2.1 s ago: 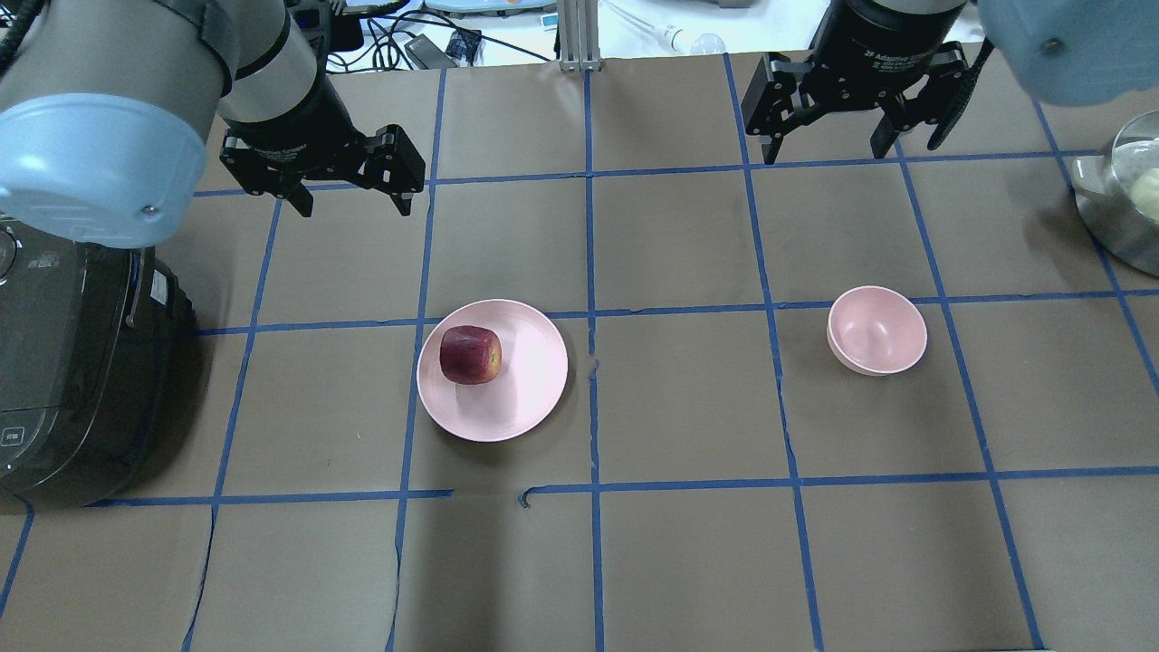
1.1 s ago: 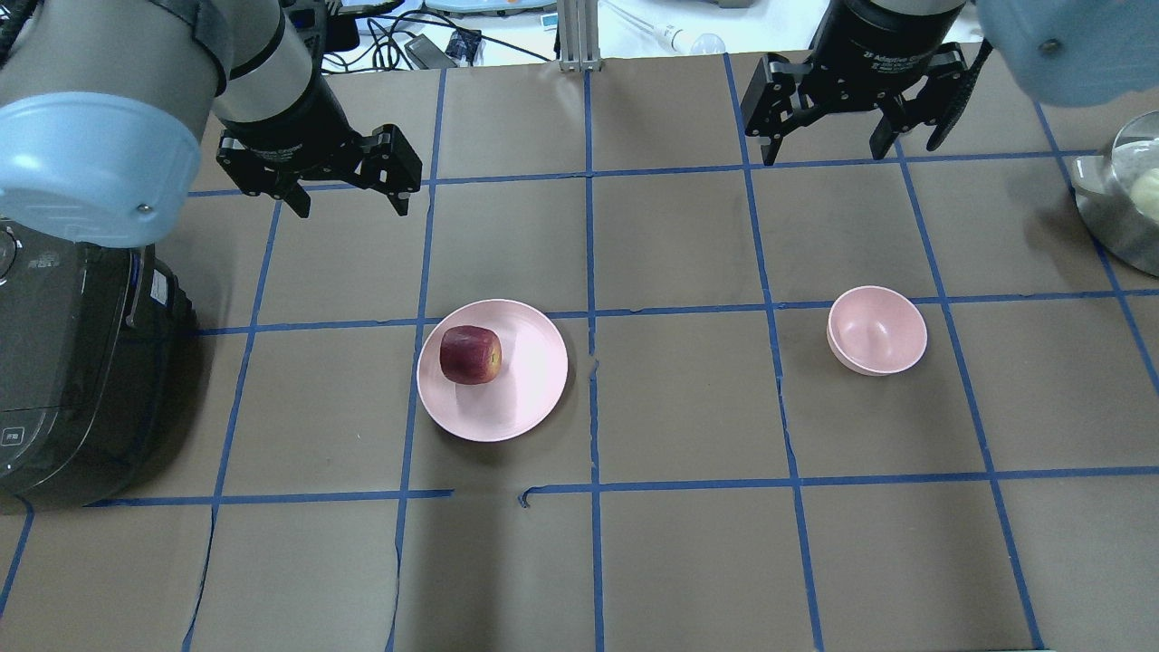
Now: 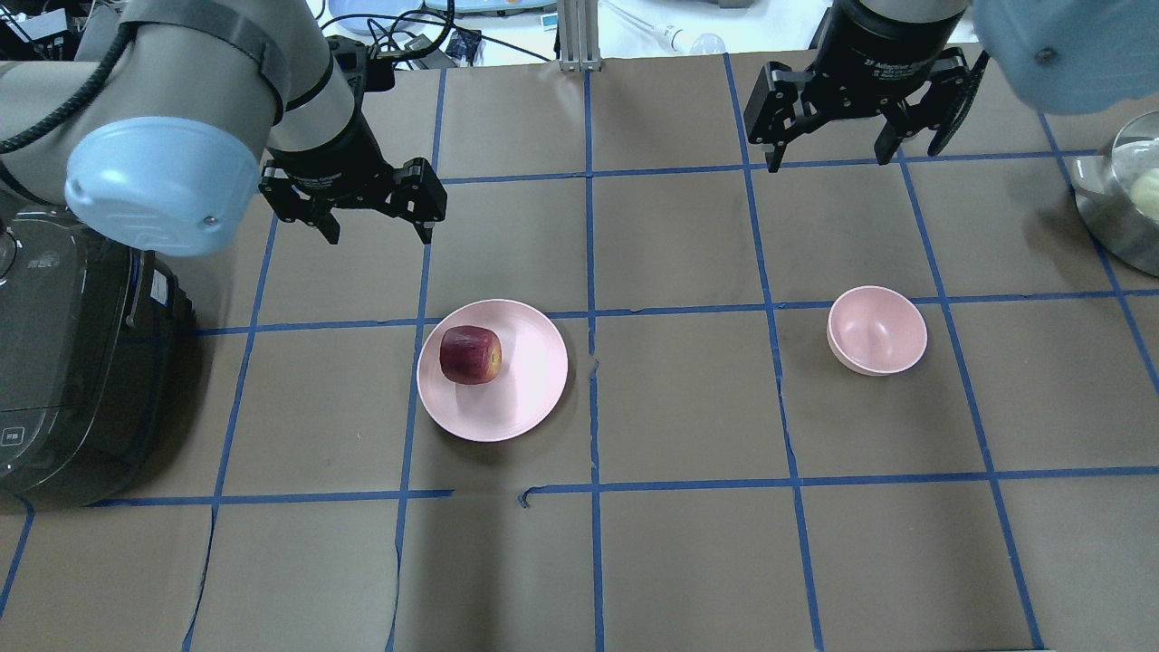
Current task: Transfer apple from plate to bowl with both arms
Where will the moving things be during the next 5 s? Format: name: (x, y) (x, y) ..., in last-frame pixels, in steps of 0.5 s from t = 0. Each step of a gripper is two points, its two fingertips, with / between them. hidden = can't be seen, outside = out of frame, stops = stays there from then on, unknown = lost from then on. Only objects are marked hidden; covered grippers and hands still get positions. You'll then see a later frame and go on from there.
small pink bowl: (876, 331) (876, 331) (876, 331) (876, 331) (876, 331) (876, 331) (870, 331) (820, 325) (767, 317) (725, 324) (698, 348)
robot's left gripper: (339, 238)/(425, 236) (384, 248)/(465, 250) (405, 297)/(480, 301) (436, 327)/(502, 330) (443, 344)/(506, 346) (445, 349)/(507, 351) (446, 353)/(507, 355) (448, 359)/(505, 362) (452, 356)/(499, 358) (453, 348)/(501, 350) (452, 345)/(500, 347)
robot's right gripper: (776, 159)/(876, 154) (778, 163)/(877, 158) (776, 186)/(872, 181) (808, 251)/(889, 249) (886, 307)/(954, 305) (890, 327)/(941, 325) (914, 331)/(917, 331) (914, 322)/(917, 322) (834, 307)/(837, 307) (759, 323)/(762, 324) (739, 345)/(742, 345)

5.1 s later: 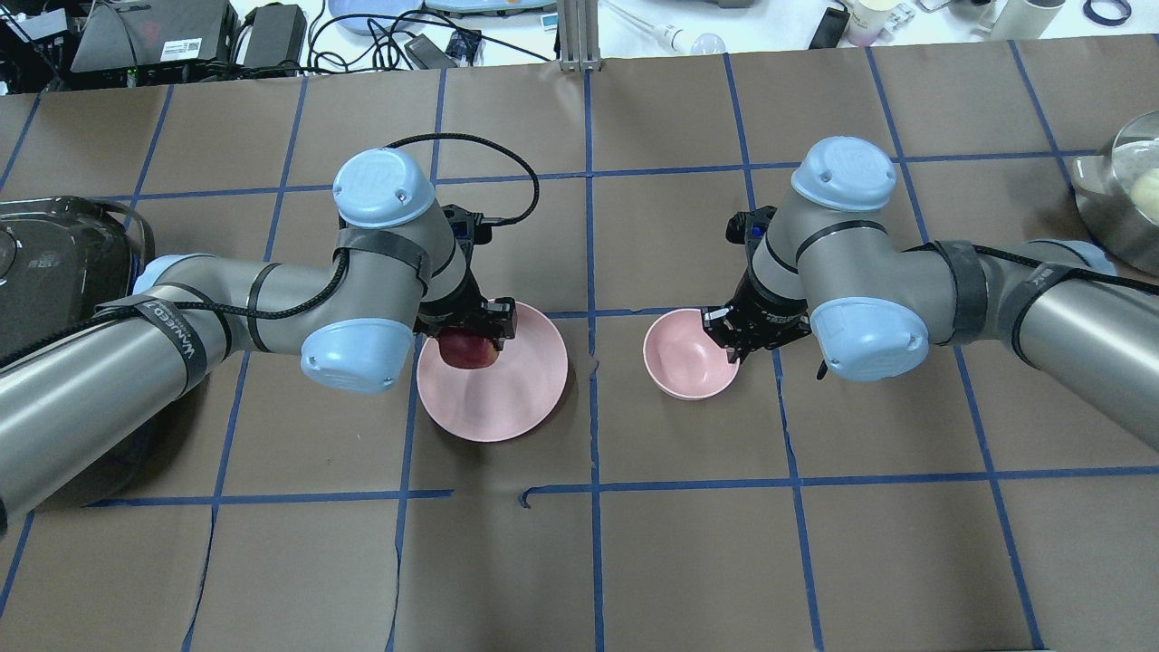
red apple: (467, 340) (466, 339) (465, 339) (465, 339) (465, 336) (468, 325) (474, 320) (485, 322) (490, 315) (489, 302) (492, 297)
robot's left gripper: (451, 345)/(500, 346) (449, 343)/(498, 345) (448, 343)/(497, 344) (448, 342)/(497, 344) (449, 340)/(498, 341) (451, 324)/(501, 325) (456, 323)/(507, 324) (468, 326)/(520, 326) (474, 320)/(526, 321) (472, 304)/(524, 304) (475, 301)/(527, 301)
robot's right gripper: (738, 348)/(741, 349) (730, 350)/(751, 351) (741, 287)/(812, 289) (807, 201)/(893, 204) (852, 148)/(950, 154) stops

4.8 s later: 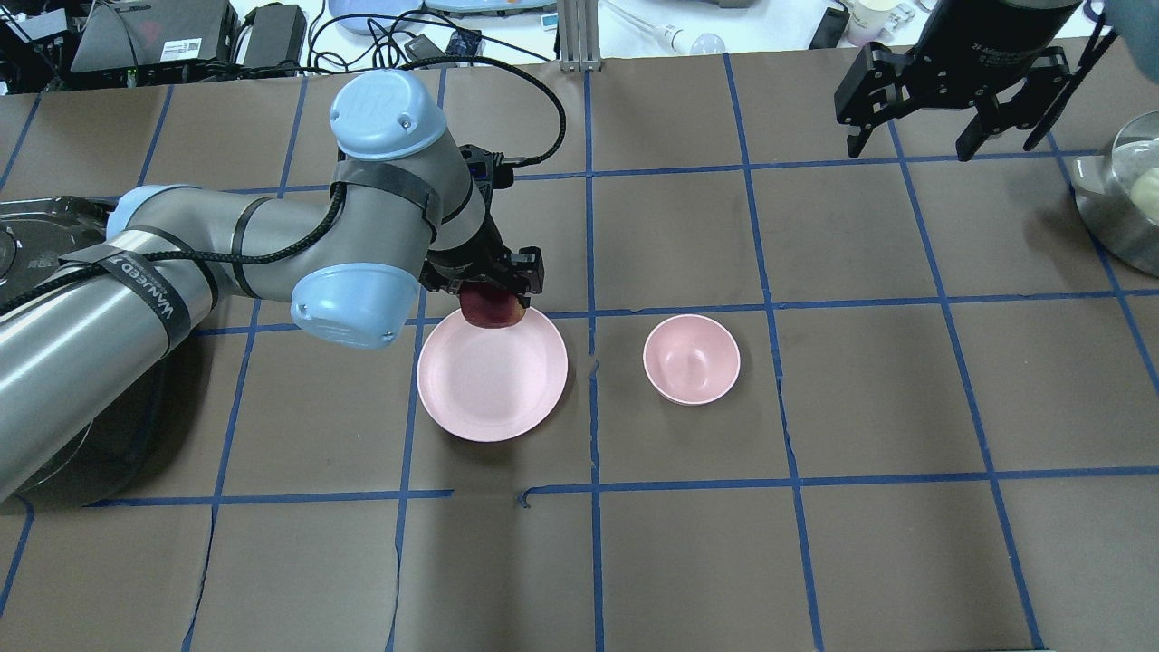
red apple: (491, 299) (494, 294) (494, 293) (493, 293) (496, 295) (505, 295) (516, 295) (526, 298) (542, 289) (578, 281) (636, 286)
robot's left gripper: (474, 302)/(527, 302) (476, 297)/(528, 297) (476, 296)/(528, 297) (475, 296)/(528, 296) (477, 297)/(529, 297) (479, 302)/(531, 301) (494, 302)/(547, 297) (508, 305)/(561, 299) (517, 292)/(571, 286) (553, 289)/(608, 275) (615, 289)/(670, 268)
robot's right gripper: (857, 146)/(957, 152) (857, 146)/(957, 152) (857, 146)/(957, 152) (858, 146)/(957, 152) (857, 146)/(957, 152) (858, 146)/(958, 152) (858, 146)/(958, 151) (855, 145)/(955, 150) (841, 143)/(942, 146) (827, 148)/(928, 150) (826, 148)/(927, 149)

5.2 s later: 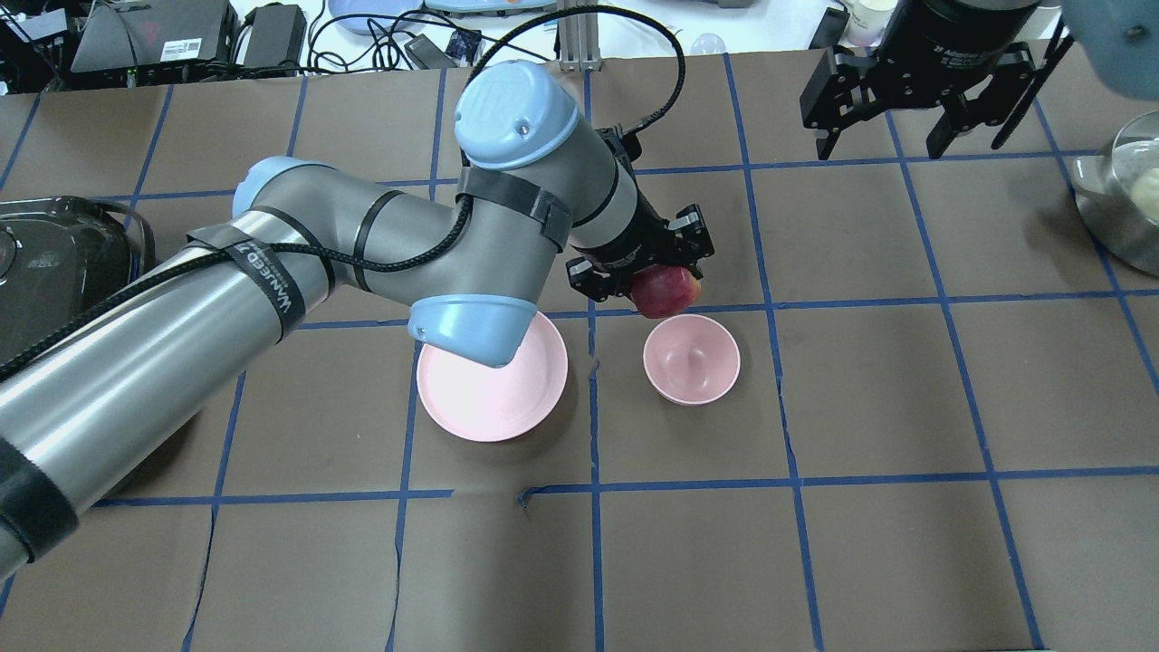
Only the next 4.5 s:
red apple: (665, 288) (672, 311) (679, 334) (695, 353) (741, 359) (717, 358) (687, 353) stops
small pink bowl: (692, 359) (692, 359) (692, 359) (698, 359) (726, 359) (707, 356) (686, 353) stops
robot's left gripper: (642, 295)/(696, 272) (655, 326)/(707, 306) (665, 349)/(715, 332) (658, 357)/(719, 340) (644, 335)/(714, 319) (544, 298)/(616, 298) (458, 271)/(532, 273) (425, 266)/(503, 274) (377, 254)/(460, 261) (332, 249)/(417, 254)

